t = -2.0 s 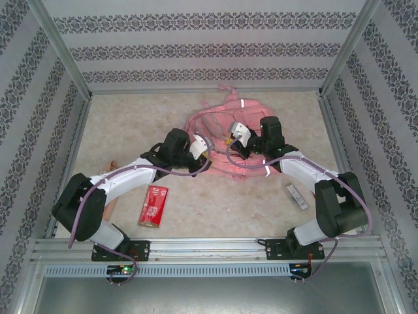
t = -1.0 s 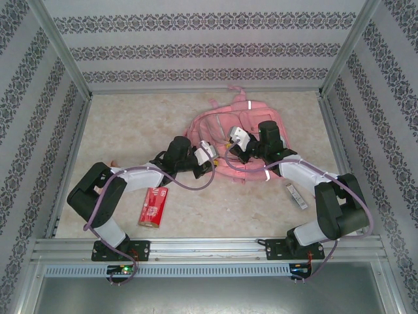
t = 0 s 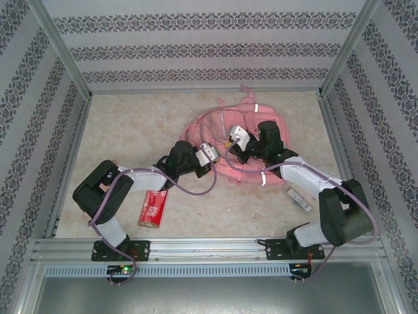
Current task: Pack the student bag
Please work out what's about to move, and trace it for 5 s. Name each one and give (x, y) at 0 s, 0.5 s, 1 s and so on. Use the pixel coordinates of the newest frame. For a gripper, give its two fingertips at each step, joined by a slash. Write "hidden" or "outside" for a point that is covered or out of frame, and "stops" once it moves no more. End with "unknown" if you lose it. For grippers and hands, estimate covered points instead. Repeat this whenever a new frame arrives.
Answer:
robot's left gripper: (217, 157)/(217, 158) (211, 155)/(211, 155) (195, 152)/(195, 152) (196, 154)/(196, 154) (193, 156)/(193, 156) (187, 150)/(187, 150) (200, 156)/(200, 156) (169, 143)/(184, 149) (180, 152)/(189, 161) (195, 155)/(202, 164) (199, 159)/(206, 166)
robot's right gripper: (225, 144)/(225, 144) (228, 149)/(228, 149) (227, 162)/(227, 158) (213, 174)/(214, 155) (214, 166)/(214, 165) (233, 172)/(229, 162) (206, 171)/(210, 153) (205, 175)/(213, 159) (215, 166)/(215, 166) (222, 156)/(222, 156) (221, 157)/(221, 157)

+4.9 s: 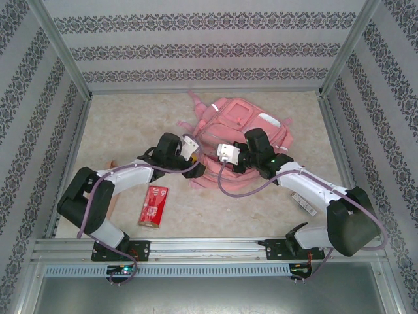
pink backpack: (240, 142) (238, 144) (236, 146) (236, 148) (235, 148) (231, 152) (229, 158) stops
robot's left gripper: (198, 161)/(206, 168) (203, 161)/(204, 162) (192, 155)/(192, 155) (192, 156)/(192, 156) (193, 158)/(193, 158) (190, 157)/(190, 157) (185, 147)/(185, 147) (182, 141)/(186, 144) (161, 126)/(173, 127) (139, 192)/(153, 186) (85, 189)/(108, 178)
robot's right gripper: (222, 157)/(222, 157) (220, 160)/(220, 160) (222, 168)/(222, 168) (211, 179)/(216, 158) (210, 168)/(215, 158) (218, 165)/(218, 165) (226, 177)/(226, 176) (225, 184)/(221, 172) (224, 158)/(243, 140) (206, 187)/(220, 181) (186, 191)/(202, 185)

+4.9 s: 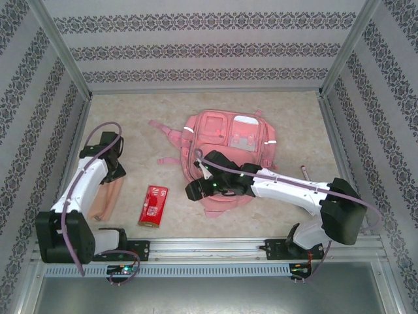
peach striped pencil case: (106, 191) (116, 190) (135, 188) (133, 187) (139, 175) (173, 162) (198, 164) (184, 172) (167, 178) (173, 173) (185, 166)
robot's left gripper: (89, 186)/(113, 176) (104, 201)/(122, 185) (125, 191)/(140, 172) (110, 196)/(122, 178) (119, 182)/(131, 164) (161, 157)/(166, 149) (197, 173)/(198, 173) (171, 170)/(171, 170) (166, 182)/(166, 182) (171, 173)/(171, 173) (183, 173)/(184, 173)
robot's right gripper: (189, 193)/(204, 187) (182, 195)/(198, 189) (158, 181)/(169, 183) (144, 173)/(156, 177) (146, 166)/(146, 166) (195, 130)/(195, 130) (212, 151)/(212, 151) (224, 176)/(231, 165) (229, 182)/(230, 175) (230, 158)/(230, 158) (224, 147)/(224, 147)

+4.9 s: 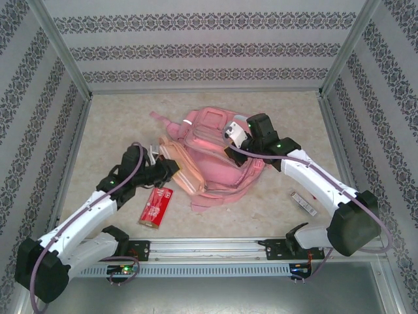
peach striped pencil case: (182, 167) (195, 162) (208, 157) (220, 153) (224, 151) hidden hidden (222, 149) (222, 151) (223, 151) (228, 149)
robot's left gripper: (181, 168)/(181, 168) (197, 161)/(198, 161) (217, 149)/(218, 149) (224, 149)/(224, 149) (229, 146)/(229, 146) (224, 140)/(224, 140) (229, 142)/(232, 140) (220, 156)/(230, 151) (204, 171)/(215, 164) (220, 160)/(222, 158) (227, 150)/(228, 149)
robot's right gripper: (225, 150)/(225, 150) (221, 141)/(221, 141) (221, 139)/(221, 139) (223, 136)/(223, 136) (221, 135)/(221, 135) (221, 136)/(221, 136) (221, 139)/(221, 139) (223, 141)/(223, 141) (224, 143)/(224, 143) stops

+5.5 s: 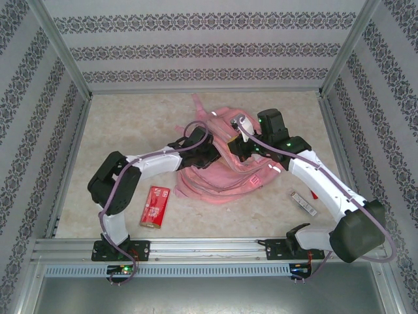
pink backpack: (227, 155) (229, 154) (231, 154) (228, 155) (226, 156) (225, 155) (219, 151) (216, 149) stops
robot's left gripper: (213, 160)/(219, 156) (225, 149)/(225, 149) (220, 151)/(225, 148) (183, 164)/(192, 158) (162, 154)/(178, 149) (180, 150)/(199, 146) (183, 170)/(201, 166) (161, 170)/(183, 165) (142, 206)/(155, 197) (149, 209)/(154, 202) (146, 208)/(151, 200)
robot's right gripper: (227, 145)/(227, 145) (227, 145)/(227, 145) (228, 145)/(228, 145) (224, 149)/(224, 149) (229, 157)/(243, 154) (255, 165)/(264, 172) (240, 133)/(249, 139) (242, 120)/(254, 125) (180, 184)/(190, 189) (165, 194)/(172, 200) (157, 191)/(164, 197)

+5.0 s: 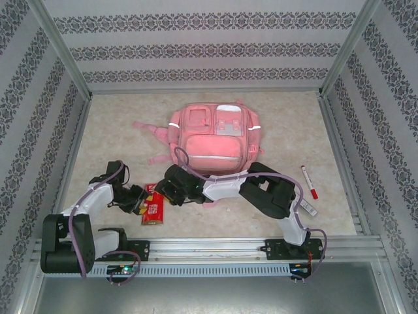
flat red packet: (153, 203) (151, 201) (149, 200) (148, 196) (154, 180) (182, 170) (197, 164) (200, 161) (210, 147) (282, 133) (289, 145)
robot's left gripper: (146, 208)/(151, 200) (145, 207)/(149, 200) (143, 207)/(145, 204) (142, 205)/(143, 203) (140, 178)/(147, 166) (165, 171)/(171, 162) (183, 179)/(191, 172) (188, 175)/(194, 170) (180, 154)/(189, 151) (195, 153)/(203, 166) (197, 151)/(201, 166)
robot's right gripper: (157, 191)/(164, 197) (151, 188)/(156, 192) (149, 188)/(152, 190) (148, 186)/(148, 186) (155, 171)/(155, 171) (193, 160)/(193, 160) (207, 164)/(207, 164) (198, 170)/(205, 171) (211, 158)/(211, 158) (283, 146)/(283, 146) (283, 156)/(284, 156)

